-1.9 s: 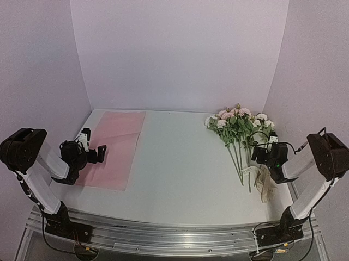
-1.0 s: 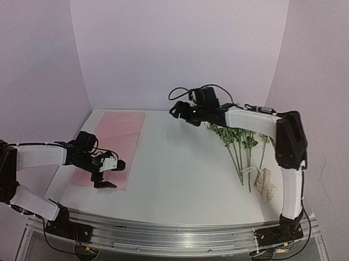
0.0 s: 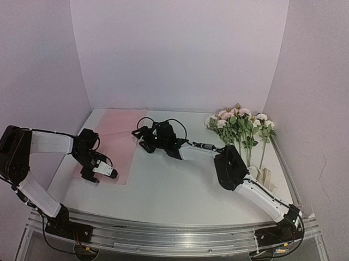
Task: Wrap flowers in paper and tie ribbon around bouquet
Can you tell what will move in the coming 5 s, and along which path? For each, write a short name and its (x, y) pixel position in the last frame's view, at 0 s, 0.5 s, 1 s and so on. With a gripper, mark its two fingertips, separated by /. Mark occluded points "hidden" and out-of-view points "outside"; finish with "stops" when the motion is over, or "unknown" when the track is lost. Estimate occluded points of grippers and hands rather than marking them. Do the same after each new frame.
pink wrapping paper: (112, 146) (115, 141) (117, 138) (117, 138) (117, 138) (123, 136) (129, 133) (139, 121) (148, 113) (152, 115) (153, 115)
robot's left gripper: (105, 167)/(98, 181) (107, 169)/(106, 170) (109, 154)/(109, 154) (110, 150)/(110, 150) (112, 149)/(111, 153) (116, 145)/(116, 162) (119, 143)/(119, 143) (128, 107)/(128, 107) (130, 93)/(130, 93) (132, 94)/(132, 94) (129, 94)/(129, 94)
robot's right gripper: (133, 134)/(141, 144) (128, 141)/(133, 148) (133, 144)/(142, 152) (130, 138)/(136, 149) (133, 148)/(133, 148) (130, 147)/(130, 148) (129, 134)/(130, 136) (167, 118)/(177, 132) (165, 128)/(177, 113) (151, 158)/(156, 134) (168, 148)/(168, 148)

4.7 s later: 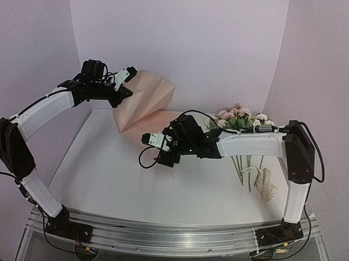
pink wrapping paper: (154, 117) (153, 113) (153, 117) (156, 148) (161, 163) (162, 167) stops
white rose stem: (265, 136) (265, 136) (265, 136) (265, 136) (265, 136) (265, 136) (265, 136) (265, 136) (263, 117) (260, 84) (258, 52)
robot's left gripper: (132, 94)/(132, 94) (124, 93)/(124, 93) (116, 100)/(116, 100) (104, 139)/(104, 139) (106, 149)/(106, 149) (112, 148)/(112, 148) (110, 153)/(110, 153) (90, 154)/(105, 148) (89, 146)/(103, 138) (92, 140)/(105, 133) (97, 127)/(110, 122)
robot's right gripper: (155, 159)/(159, 138) (174, 143)/(174, 143) (175, 133)/(175, 133) (158, 196)/(158, 195) (158, 211)/(164, 190) (198, 147)/(215, 146) (201, 155)/(216, 156) (255, 133)/(268, 139) (260, 149)/(268, 152) (268, 144)/(268, 144) (276, 78)/(277, 78)

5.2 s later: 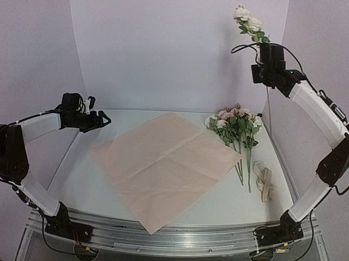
white rose stem: (257, 44) (178, 107) (162, 132) (160, 136) stops
pink rose stem: (245, 133) (245, 133) (245, 133) (245, 133) (245, 133) (243, 129) (227, 79) (206, 91) (184, 123) (174, 138) (174, 138)
robot's left gripper: (98, 125)/(110, 121) (101, 128)/(113, 126) (102, 129)/(114, 128) (107, 128)/(118, 129) (123, 128)/(132, 133) (124, 126)/(133, 131) (124, 124)/(133, 129) (124, 123)/(133, 127) stops
robot's right gripper: (263, 70)/(264, 70) (167, 115)/(167, 115) (160, 139)/(170, 144) (227, 109)/(238, 114) (241, 142)/(248, 142) (246, 141)/(246, 141) (245, 95)/(246, 96) (174, 141)/(175, 142) (166, 152)/(177, 156) (246, 116)/(262, 124) (249, 143)/(254, 145)

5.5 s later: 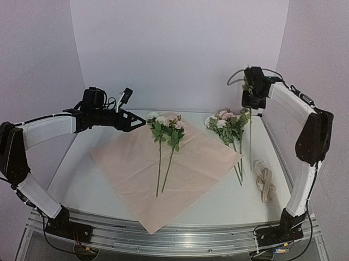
white rose stem with bud: (250, 103) (221, 104) (190, 106) (159, 107) (157, 114) (158, 121) (159, 126) stops
pale pink rose stem: (240, 130) (240, 130) (240, 130) (240, 130) (242, 130) (244, 129) (237, 128) (206, 130) (174, 131) stops
robot's left gripper: (137, 119)/(145, 123) (159, 120)/(163, 122) (158, 120)/(160, 121) (156, 130)/(156, 130) (155, 150)/(160, 147) (149, 144)/(162, 139) (152, 130)/(164, 128) (143, 115)/(154, 113) (138, 121)/(150, 119) stops
robot's right gripper: (249, 106)/(250, 107) (164, 95)/(165, 95) (156, 96)/(156, 97) (197, 113)/(211, 121) (235, 139)/(243, 142) (242, 144)/(243, 144) (250, 124)/(251, 124) (176, 107)/(177, 107) (178, 132)/(189, 136) (231, 132)/(241, 135) (236, 143)/(236, 143)

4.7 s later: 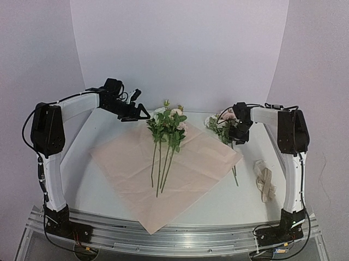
white rose stem with bud: (159, 128) (159, 128) (159, 128) (159, 128) (159, 128) (156, 129) (150, 132) (149, 132) (149, 132) (155, 132) (156, 132)
pink rose stem: (230, 131) (242, 127) (203, 60) (184, 74) (165, 101) (155, 119) (142, 134) (136, 137) (133, 137) (147, 135) (148, 135)
white rose stem: (221, 135) (222, 135) (222, 135) (222, 135) (222, 135) (222, 135) (238, 130) (214, 132) (179, 134) (169, 132) (169, 132)
robot's left gripper: (138, 120)/(150, 118) (138, 119)/(149, 117) (156, 117)/(163, 116) (169, 118)/(170, 117) (160, 134)/(160, 134) (154, 156)/(159, 154) (151, 159)/(163, 157) (152, 145)/(161, 145) (126, 137)/(140, 135) (146, 140)/(154, 141) (151, 141)/(159, 143)
robot's right gripper: (230, 142)/(237, 143) (244, 139)/(245, 139) (202, 83)/(203, 83) (167, 98)/(168, 98) (190, 107)/(206, 115) (218, 136)/(232, 138) (237, 135)/(237, 135) (238, 83)/(239, 84) (173, 131)/(174, 132) (170, 133)/(171, 133) (169, 131)/(177, 135)

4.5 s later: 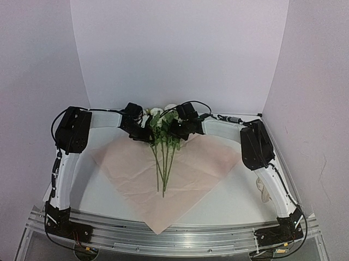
pink wrapping paper: (165, 167) (167, 166) (168, 166) (170, 165) (170, 165) (170, 165) (170, 161) (169, 159) (169, 157) stops
robot's left gripper: (146, 140)/(154, 141) (151, 141)/(159, 143) (148, 136)/(159, 142) (150, 138)/(155, 148) (145, 185)/(132, 205) (151, 189)/(138, 208) (157, 186)/(144, 206) (164, 181)/(162, 190) (172, 168)/(172, 168) (168, 174)/(168, 174) (162, 172)/(165, 175)
robot's right gripper: (170, 133)/(171, 133) (169, 131)/(177, 135) (174, 121)/(188, 120) (188, 194)/(187, 174) (193, 227)/(183, 208) (177, 224)/(175, 220) (167, 189)/(167, 189) (172, 173)/(172, 173) (177, 161)/(183, 154) (181, 173)/(182, 173) (188, 185)/(188, 185)

